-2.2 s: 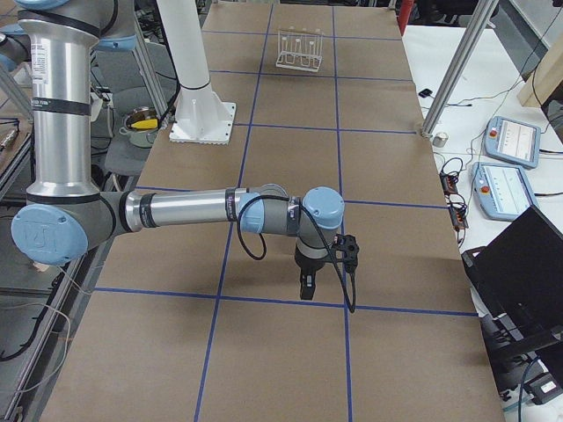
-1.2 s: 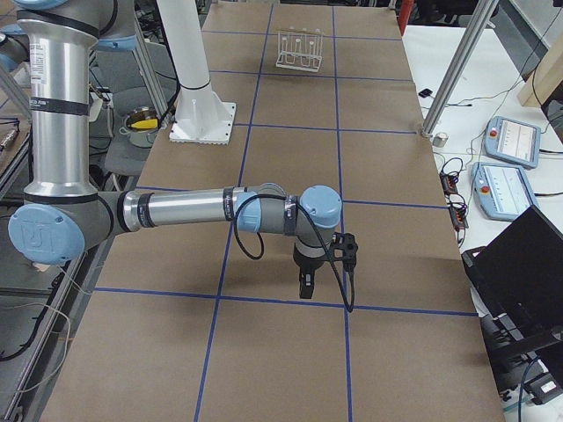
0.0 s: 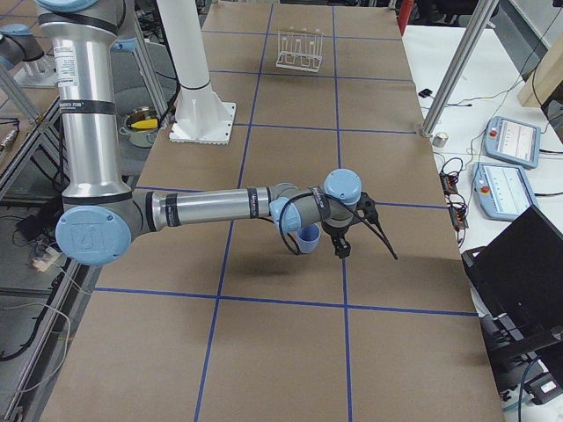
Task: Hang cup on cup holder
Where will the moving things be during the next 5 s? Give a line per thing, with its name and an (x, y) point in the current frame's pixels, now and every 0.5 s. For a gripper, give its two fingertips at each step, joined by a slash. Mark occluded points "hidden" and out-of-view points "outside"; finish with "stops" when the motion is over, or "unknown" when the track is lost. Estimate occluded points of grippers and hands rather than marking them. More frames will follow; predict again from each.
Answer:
light blue cup: (308, 238) (308, 238) (308, 238) (307, 236) (308, 228) (321, 190) (318, 154) (315, 118) (306, 89) (293, 65) (286, 52)
robot's left gripper: outside outside outside outside outside outside outside outside (334, 7)/outside (325, 16)/(330, 2) (304, 28)/(311, 7)
robot's right gripper: (326, 227)/(338, 253) (317, 225)/(328, 249) (311, 228)/(322, 253) (310, 233)/(318, 249) (314, 236)/(315, 237) (328, 193)/(329, 195) (333, 157)/(333, 158) (323, 130)/(323, 132) (310, 96)/(310, 98) (296, 76)/(296, 77) (283, 61)/(284, 63)

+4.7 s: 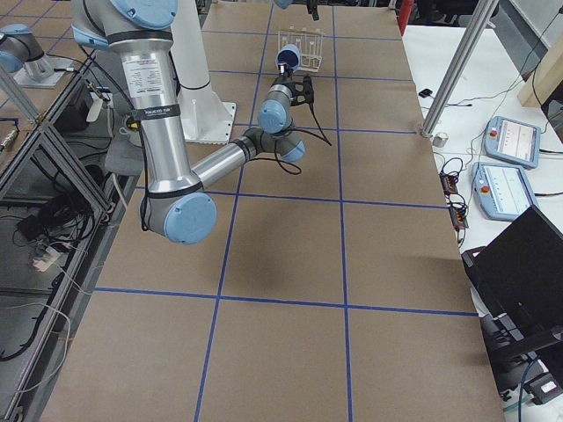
light blue cup: (289, 57) (285, 49) (282, 41) (278, 33) (278, 33) (279, 33) (278, 33) (278, 33) (277, 33) (283, 30) (297, 28)
robot's left gripper: (317, 21)/(322, 5) (301, 29)/(308, 7) (294, 32)/(301, 10) (289, 34)/(297, 13) (284, 37)/(291, 15) (279, 38)/(287, 16) (276, 39)/(284, 18) (276, 39)/(283, 22) (275, 38)/(281, 22) (281, 34)/(286, 18) (297, 37)/(300, 23)
robot's right gripper: (291, 70)/(291, 72) (281, 58)/(282, 59) (281, 48)/(281, 49) (281, 48)/(281, 49) (281, 48)/(281, 49) (281, 48)/(282, 49) (281, 48)/(282, 49) (280, 44)/(281, 48) (277, 35)/(281, 56) (284, 44)/(289, 68) (319, 74)/(324, 100)

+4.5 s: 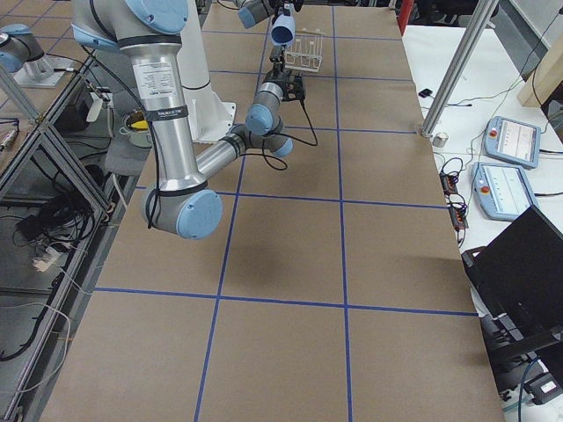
light blue cup: (283, 30) (298, 28) (313, 26) (328, 25) (322, 24) (315, 23) (311, 24) (312, 28) (313, 33) (314, 37) (311, 42)
robot's left gripper: (282, 34)/(287, 18) (298, 38)/(301, 23) (320, 36)/(321, 28) (327, 20)/(326, 20) (326, 8)/(324, 14) (318, 9)/(314, 18) (313, 16)/(309, 25) (314, 22)/(310, 31) (316, 25)/(313, 35) (317, 28)/(313, 37) (316, 30)/(313, 39)
robot's right gripper: (285, 46)/(290, 69) (322, 76)/(327, 102) (350, 122)/(356, 148) (372, 174)/(378, 198) (361, 222)/(371, 244) (342, 234)/(350, 258) (337, 234)/(344, 259) stops

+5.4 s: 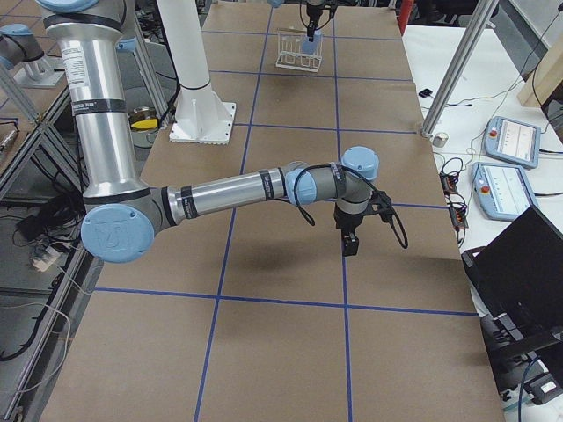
robot's left gripper: (315, 33)/(311, 42) (315, 35)/(311, 45) (320, 27)/(316, 38) (327, 9)/(323, 19) outside outside outside/(319, 1) stops
robot's right gripper: (339, 229)/(346, 254) (340, 228)/(347, 253) (340, 226)/(346, 252) (336, 231)/(342, 257) (333, 246)/(337, 273) (328, 258)/(327, 286) (323, 261)/(320, 290) (321, 262)/(318, 291) (314, 263)/(309, 293) stops

